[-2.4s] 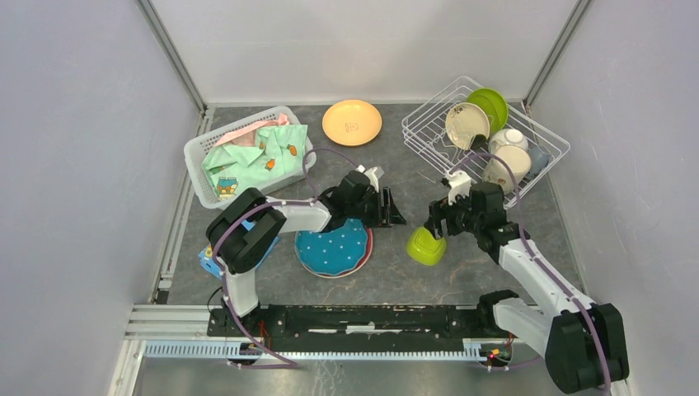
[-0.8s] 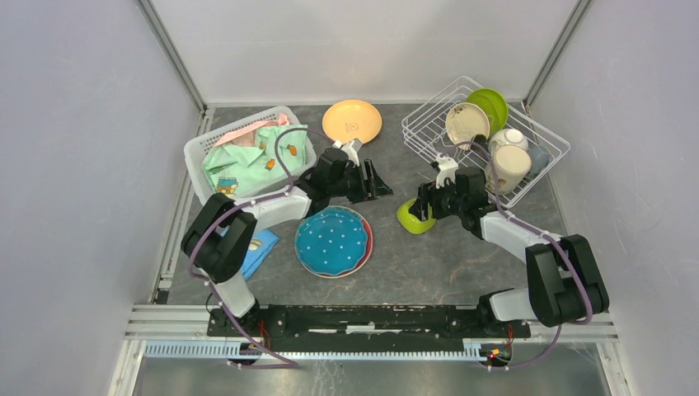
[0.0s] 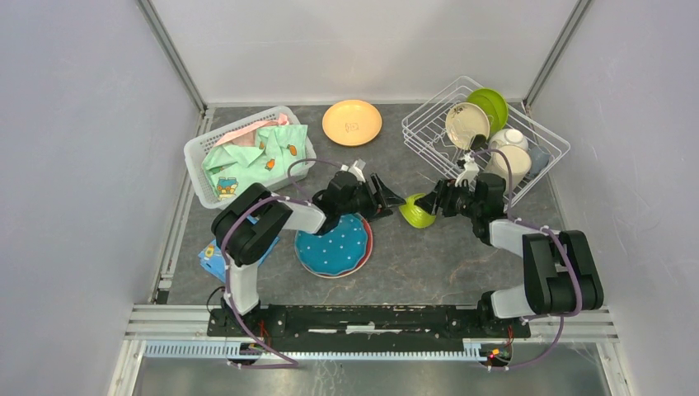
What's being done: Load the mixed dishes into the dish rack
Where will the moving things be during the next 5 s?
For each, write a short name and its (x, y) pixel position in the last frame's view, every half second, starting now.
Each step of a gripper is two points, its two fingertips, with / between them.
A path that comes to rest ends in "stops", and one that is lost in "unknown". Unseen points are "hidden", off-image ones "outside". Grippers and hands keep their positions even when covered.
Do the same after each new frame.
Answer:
green bowl with white interior: (417, 211) (416, 211) (414, 211) (412, 210) (414, 194) (402, 176) (394, 199) (392, 242) (383, 254) (373, 263) (368, 251)
left gripper: (406, 202)/(394, 213) (410, 201)/(400, 210) (412, 199)/(406, 206) (415, 198)/(412, 202) (415, 188)/(412, 191) (400, 176)/(397, 179) (391, 197)/(389, 199) (390, 237)/(387, 241) (379, 252)/(376, 255) (370, 260)/(366, 264) (366, 248)/(362, 251)
right gripper: (416, 202)/(430, 214) (417, 203)/(432, 216) (418, 204)/(435, 218) (419, 204)/(437, 219) (422, 181)/(439, 205) (429, 159)/(420, 175) (415, 140)/(411, 165) (384, 199)/(390, 219) (382, 211)/(392, 230) (377, 217)/(390, 239) (373, 233)/(386, 253)

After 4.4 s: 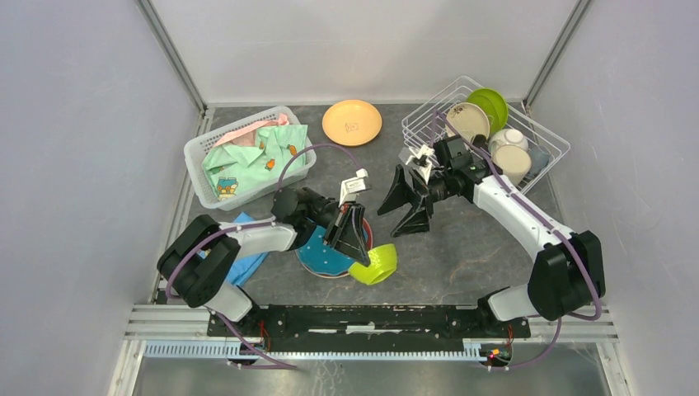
green bowl with white interior: (374, 265) (369, 254) (361, 241) (362, 219) (358, 191) (355, 146) (388, 127) (439, 137) (458, 142) (462, 149) (463, 148)
left gripper: (370, 263)/(367, 266) (367, 252)/(364, 255) (360, 232)/(357, 236) (363, 186)/(361, 190) (337, 158)/(335, 163) (310, 164)/(306, 170) (305, 177)/(303, 183) (305, 189)/(303, 195) (308, 191)/(306, 196) stops
right gripper: (378, 213)/(391, 235) (372, 233)/(388, 255) (373, 233)/(376, 244) (375, 222)/(373, 229) (371, 198)/(368, 205) (362, 157)/(358, 163) (390, 134)/(386, 139) (442, 133)/(439, 138) (460, 137)/(456, 141) (464, 141)/(461, 144) (466, 137)/(462, 142)

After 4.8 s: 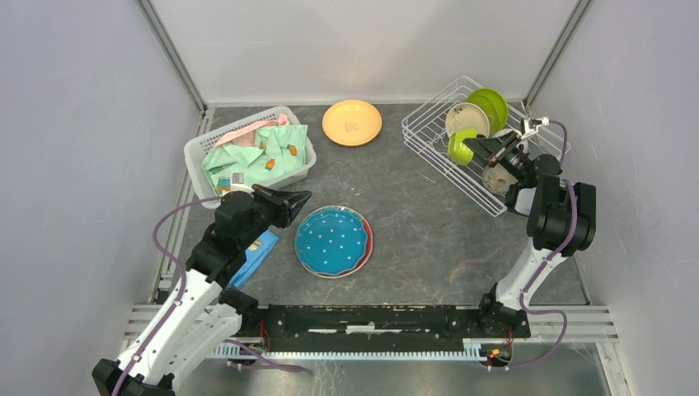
green bowl with white interior: (463, 148) (462, 148) (461, 148) (462, 150) (464, 154) (465, 158) (467, 162) stops
right gripper: (465, 138)/(462, 142) (466, 136)/(463, 140) (467, 135)/(464, 139) (468, 135)/(466, 139) (468, 139)/(470, 142) (469, 143)/(474, 146) (469, 147)/(478, 150) (469, 152)/(482, 154) (468, 162)/(480, 162) (477, 152)/(482, 154) (477, 150)/(482, 153)

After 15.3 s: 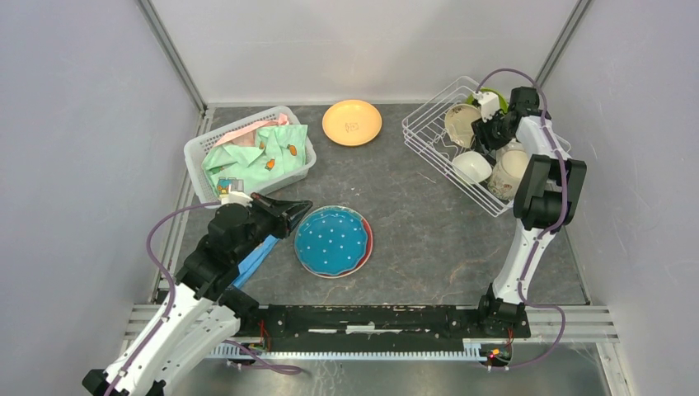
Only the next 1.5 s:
right gripper: (477, 150)/(489, 152) (478, 150)/(491, 152) (477, 149)/(491, 151) (470, 163)/(484, 163)

